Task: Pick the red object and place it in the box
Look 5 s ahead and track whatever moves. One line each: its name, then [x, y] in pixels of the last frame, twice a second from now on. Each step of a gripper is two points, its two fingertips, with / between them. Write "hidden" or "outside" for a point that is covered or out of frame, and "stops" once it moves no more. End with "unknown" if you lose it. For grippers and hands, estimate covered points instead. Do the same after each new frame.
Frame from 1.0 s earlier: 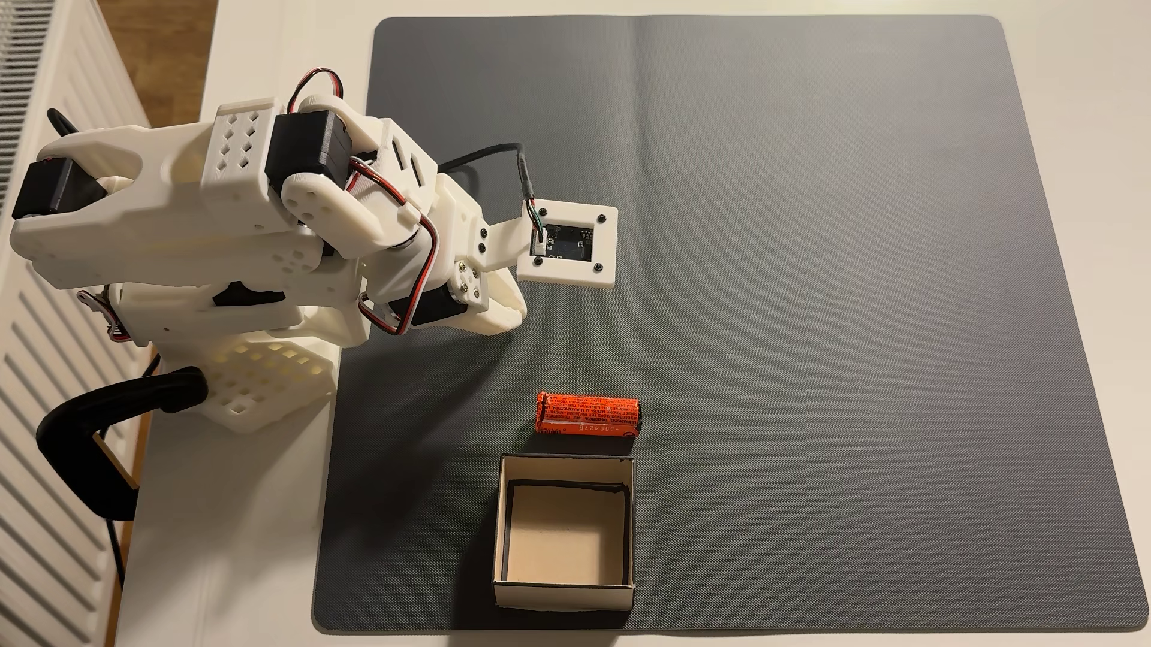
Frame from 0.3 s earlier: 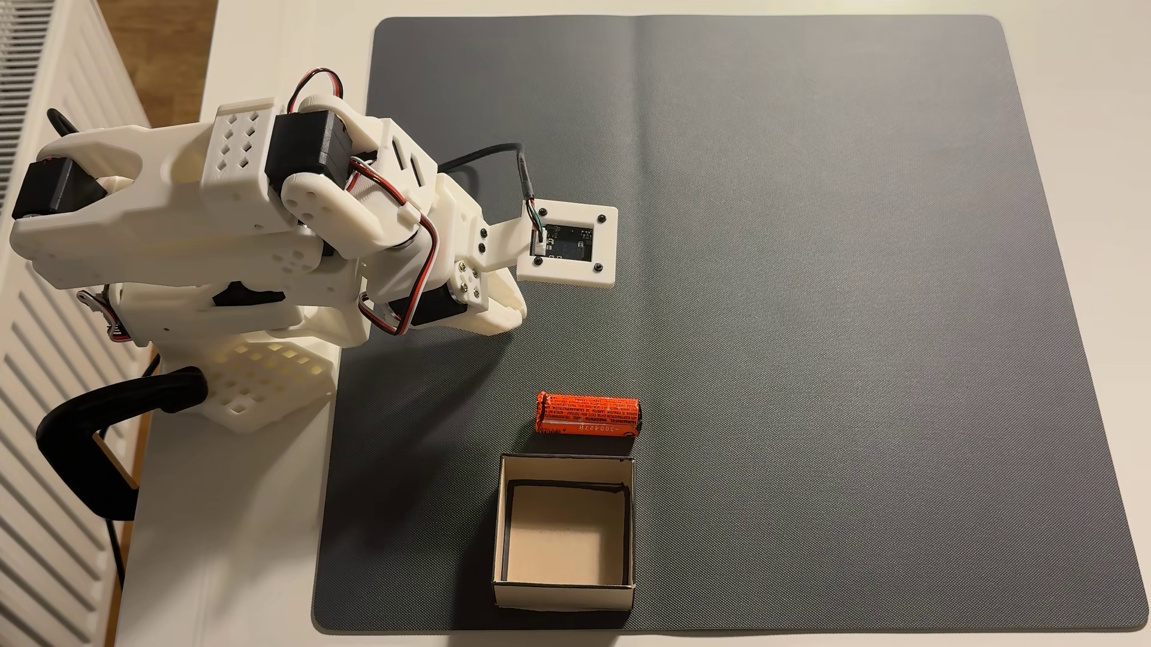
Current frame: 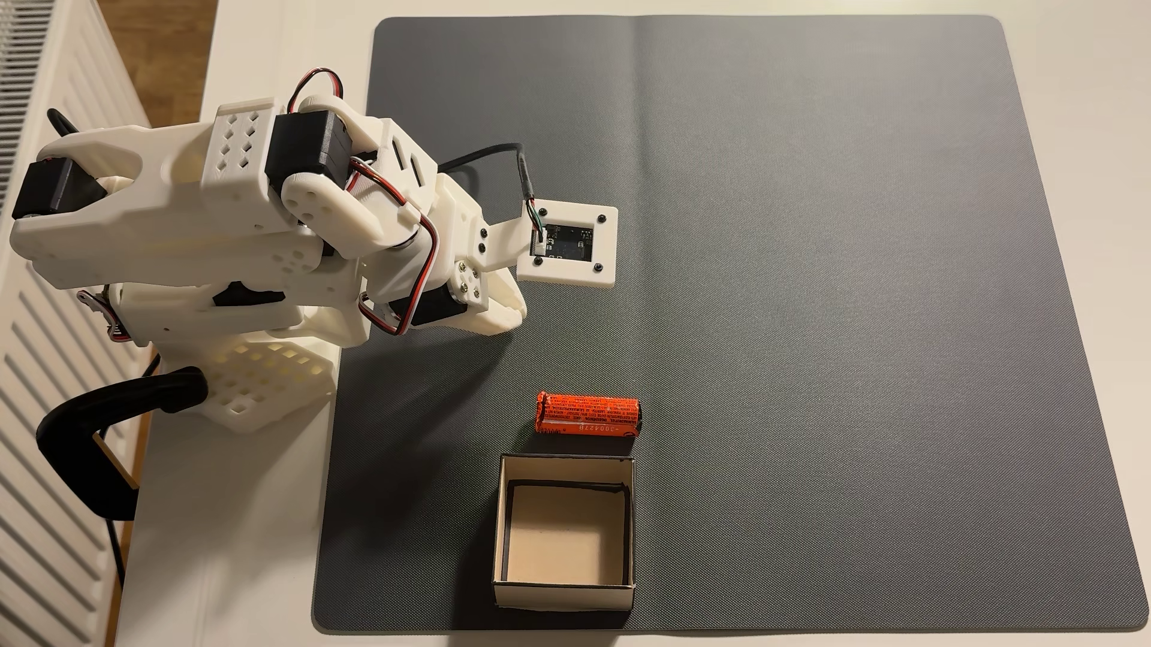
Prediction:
gripper: [548, 331]/[548, 331] [548, 331]/[548, 331] [623, 298]/[623, 298] [645, 297]/[645, 297] [643, 318]/[621, 329] [630, 338]/[564, 360] [637, 326]/[601, 340] [634, 376]/[601, 382] [637, 396]/[604, 400] [634, 407]/[599, 409] [629, 416]/[587, 416]

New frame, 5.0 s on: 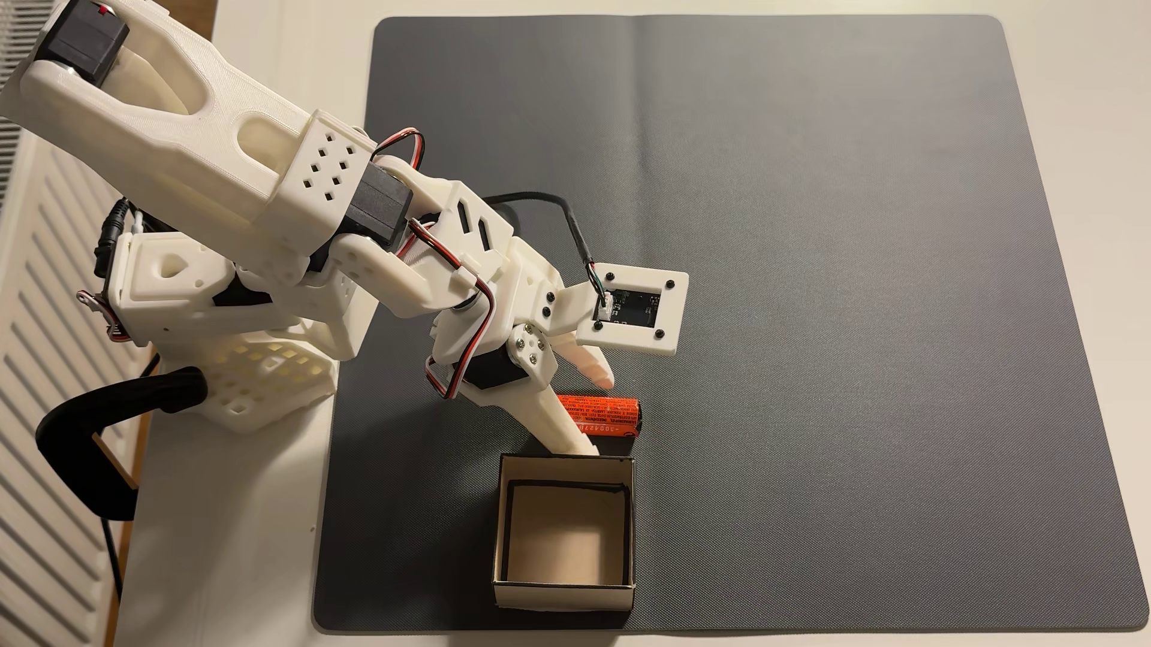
red cylindrical object: [588, 415] [592, 395] [596, 375] [570, 422] [555, 460] [558, 510] stops
gripper: [629, 416]/[587, 416] [632, 413]/[617, 413] [652, 357]/[637, 360] [588, 441]/[575, 444] [587, 474]/[574, 476] [588, 476]/[560, 479] [619, 368]/[619, 368] [611, 191]/[611, 191] [573, 322]/[573, 322] [546, 343]/[546, 343] [546, 343]/[546, 343]

